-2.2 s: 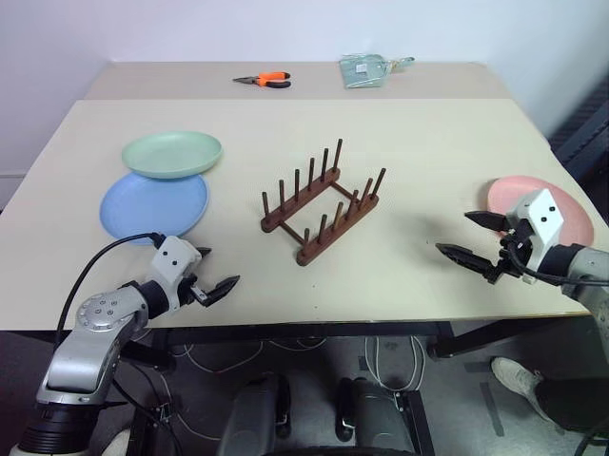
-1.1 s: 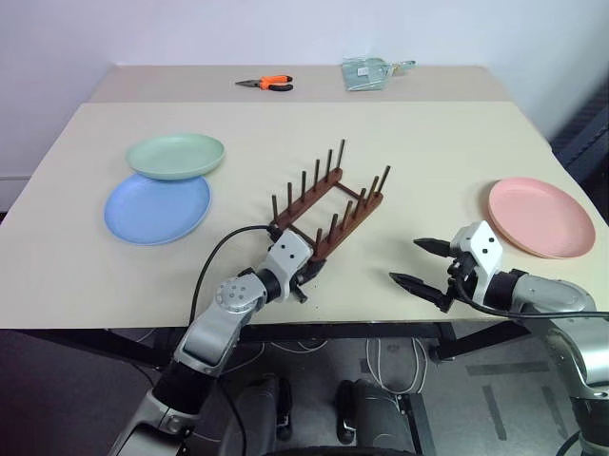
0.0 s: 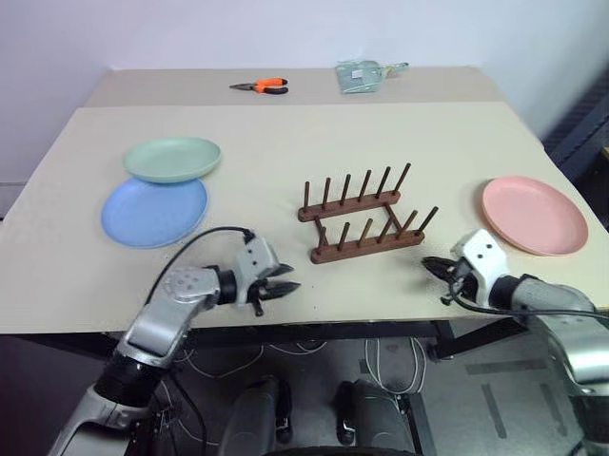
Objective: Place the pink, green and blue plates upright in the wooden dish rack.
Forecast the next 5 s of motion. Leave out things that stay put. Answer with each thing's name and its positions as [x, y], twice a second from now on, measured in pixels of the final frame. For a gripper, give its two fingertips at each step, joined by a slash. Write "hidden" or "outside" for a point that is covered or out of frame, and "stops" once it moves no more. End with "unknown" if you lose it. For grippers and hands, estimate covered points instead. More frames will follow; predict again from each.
wooden dish rack: [363, 219] [356, 200] [352, 190] [352, 188] [354, 188] [358, 187] stops
pink plate: [535, 216] [531, 215] [528, 214] [532, 212] [500, 127] [455, 91] [424, 126] [422, 151] stops
green plate: [172, 160] [169, 161] [167, 162] [167, 162] [169, 160] [172, 158] [173, 156] [173, 156] [179, 149] [187, 135] [247, 106]
left gripper: [301, 284]/[294, 269] [329, 252]/[317, 240] [322, 252]/[311, 238] [329, 252]/[319, 236] [324, 246]/[313, 230] [315, 245]/[304, 229] [313, 240]/[298, 223] [286, 179]/[249, 165] [224, 172]/[204, 168] [173, 159]/[167, 164] [214, 131]/[207, 137]
right gripper: [422, 261]/[424, 258] [394, 232]/[398, 229] [436, 222]/[455, 215] [479, 220]/[493, 213] [479, 133]/[485, 130] [452, 85]/[460, 83] [432, 91]/[445, 89] [464, 61]/[505, 48] [394, 123]/[430, 90] [337, 178]/[368, 128] [316, 199]/[336, 145]

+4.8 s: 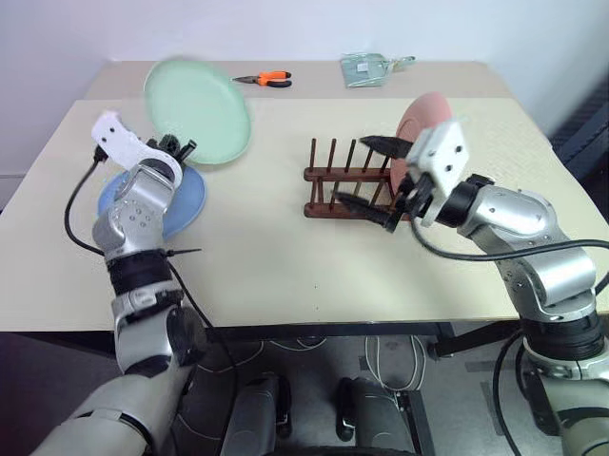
wooden dish rack: [360, 186] [360, 186] [359, 186] [356, 186] [350, 185] [350, 185] [354, 186] [359, 186] [356, 186] [350, 185] [346, 185]
pink plate: [422, 151] [422, 151] [421, 151] [416, 151] [408, 149] [408, 149] [413, 150] [421, 151] [416, 151] [408, 150] [404, 149]
green plate: [198, 111] [298, 102] [311, 95] [350, 43] [374, 93] [365, 149] [368, 150] [374, 150] [371, 150] [364, 149] [360, 149]
blue plate: [152, 201] [152, 201] [152, 202] [148, 203] [142, 205] [143, 204] [146, 203] [169, 172] [220, 125] [257, 103] [264, 66]
left gripper: [173, 136]/[167, 142] [259, 127]/[251, 132] [260, 127]/[246, 131] [191, 119]/[146, 123] [293, 241]/[263, 217] [297, 242]/[265, 219] [191, 178]/[162, 181] [145, 181]/[139, 185] [169, 133]/[163, 138] [156, 115]/[141, 123] [44, 100]/[10, 116]
right gripper: [333, 194]/[360, 140] [303, 195]/[313, 150] [322, 148]/[321, 141] [341, 94]/[348, 91] [364, 107]/[371, 107] [350, 125]/[387, 117] [325, 129]/[362, 80] [293, 174]/[321, 114] [278, 192]/[291, 143] [259, 181]/[260, 156] [258, 150]/[259, 143]

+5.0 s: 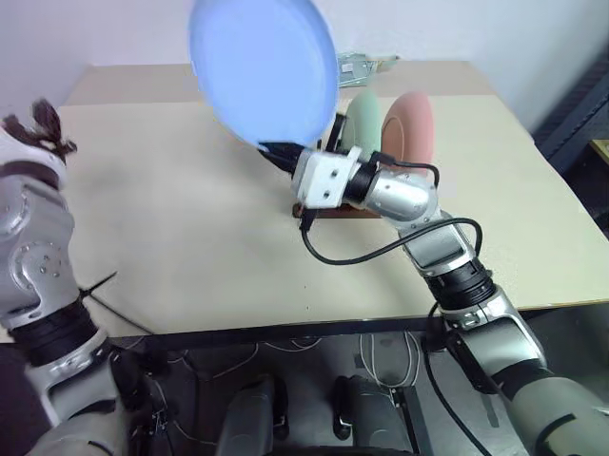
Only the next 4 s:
pink plate: [404, 149] [404, 149] [406, 149] [406, 149] [406, 149] [411, 150] [418, 151] stops
green plate: [360, 149] [360, 149] [362, 149] [362, 149] [362, 149] [366, 150] [372, 150] stops
blue plate: [264, 66] [300, 65] [312, 121] [321, 136] [332, 147] [340, 151] [345, 152] [337, 151] [327, 149]
left gripper: [44, 100]/[10, 116] [238, 229]/[217, 218] [250, 231]/[229, 220] [253, 231]/[232, 220] [253, 232]/[233, 221] [263, 238]/[243, 226] [275, 241]/[255, 229] [282, 245]/[262, 231] [283, 246]/[263, 233]
right gripper: [258, 150]/[259, 143] [293, 52]/[301, 51] [306, 93]/[314, 92] [369, 129]/[384, 121] [445, 167]/[470, 150] [419, 185]/[435, 169] [364, 193]/[367, 189] [350, 185]/[354, 181] [347, 186]/[351, 182]

